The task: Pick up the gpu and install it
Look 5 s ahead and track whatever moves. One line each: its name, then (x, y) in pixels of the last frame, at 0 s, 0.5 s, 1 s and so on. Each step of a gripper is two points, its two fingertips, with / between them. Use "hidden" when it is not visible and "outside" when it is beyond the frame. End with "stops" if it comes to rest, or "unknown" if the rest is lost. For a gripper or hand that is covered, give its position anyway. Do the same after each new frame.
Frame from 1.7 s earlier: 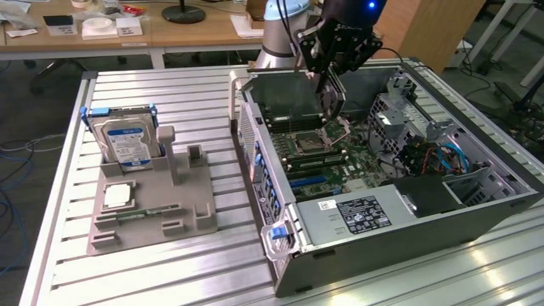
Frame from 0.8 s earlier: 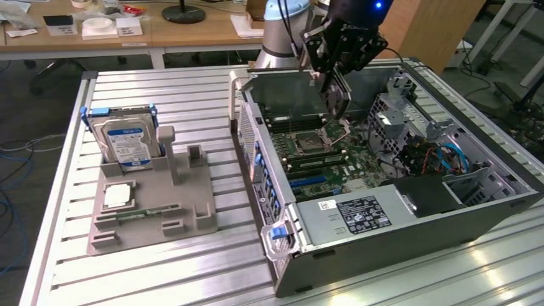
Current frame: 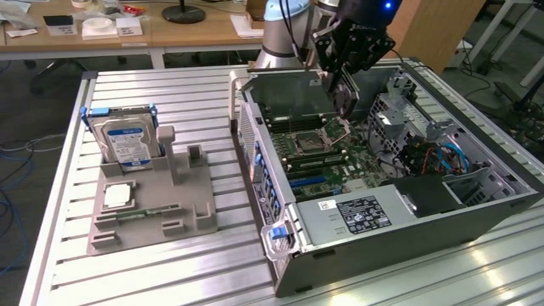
graphics card: (340, 87) (348, 87) (354, 87) (360, 85) (366, 84) stops
gripper: (338, 89)/(328, 89) (345, 88)/(335, 89) (351, 88)/(341, 88) (358, 88)/(348, 88) (366, 87)/(357, 88) stops

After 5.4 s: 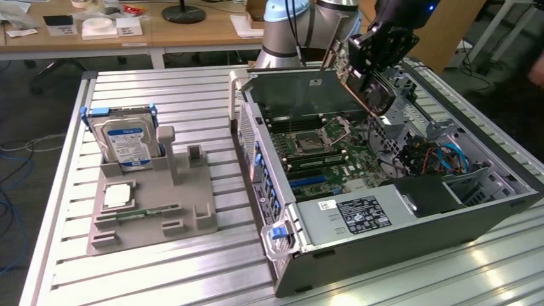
graphics card: (364, 82) (362, 82) (361, 82) (359, 82) (357, 82) (356, 82) (355, 82) stops

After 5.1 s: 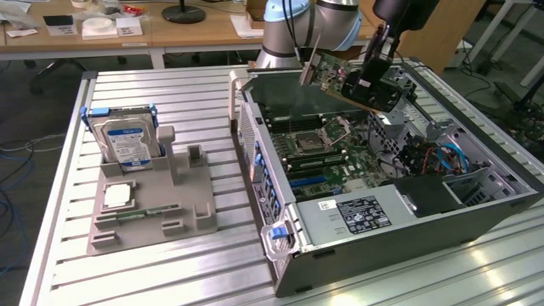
gripper: (358, 91)/(357, 96) (358, 91)/(357, 97) (358, 92)/(358, 98) (357, 92)/(358, 98) (357, 93)/(359, 99) (357, 94)/(360, 100) (357, 94)/(360, 101) (358, 95)/(362, 102) (361, 96)/(365, 102) stops

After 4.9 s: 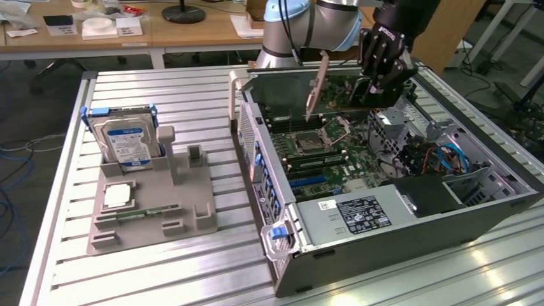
graphics card: (354, 90) (354, 91) (354, 91) (353, 93) (353, 94) (351, 96) (349, 99) (344, 104) (342, 107) (339, 111) (337, 113)
gripper: (361, 97)/(366, 103) (361, 97)/(366, 103) (362, 97)/(367, 104) (365, 99)/(370, 105) (362, 100)/(366, 107) (359, 99)/(364, 106) (357, 102)/(362, 108) (352, 106)/(357, 113) (350, 108)/(354, 115) (349, 112)/(353, 119) (345, 114)/(349, 121)

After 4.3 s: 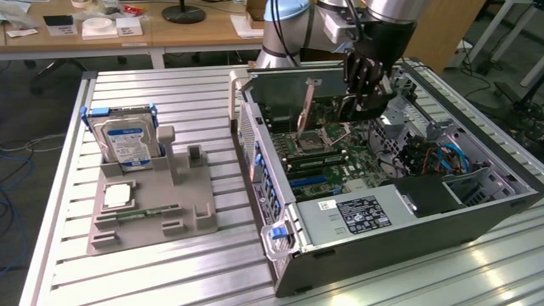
graphics card: (340, 110) (338, 112) (336, 115) (334, 117) (332, 121) (330, 125) (328, 127) (326, 130) (324, 134) (322, 138) (320, 142)
gripper: (349, 110)/(353, 117) (347, 113)/(351, 120) (344, 116)/(348, 123) (344, 118)/(348, 125) (341, 121)/(345, 128) (339, 125)/(343, 132) (337, 127)/(341, 134) (336, 129)/(340, 136) (333, 132)/(337, 139) (332, 138)/(336, 145) (330, 141)/(334, 148)

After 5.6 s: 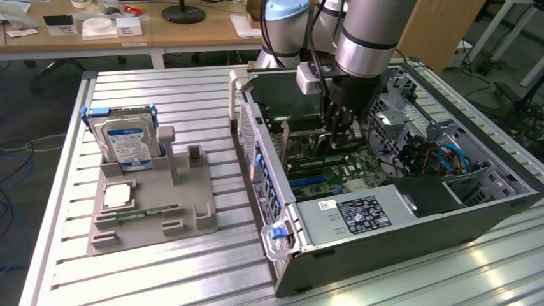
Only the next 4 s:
graphics card: (317, 148) (316, 153) (314, 158) (313, 163) (312, 165) (313, 166) (312, 168) stops
gripper: (327, 146)/(330, 153) (323, 149)/(327, 157) (323, 154)/(326, 161) (318, 163)/(322, 170) (318, 164)/(321, 171) (319, 165)/(322, 173) (318, 166)/(322, 174) stops

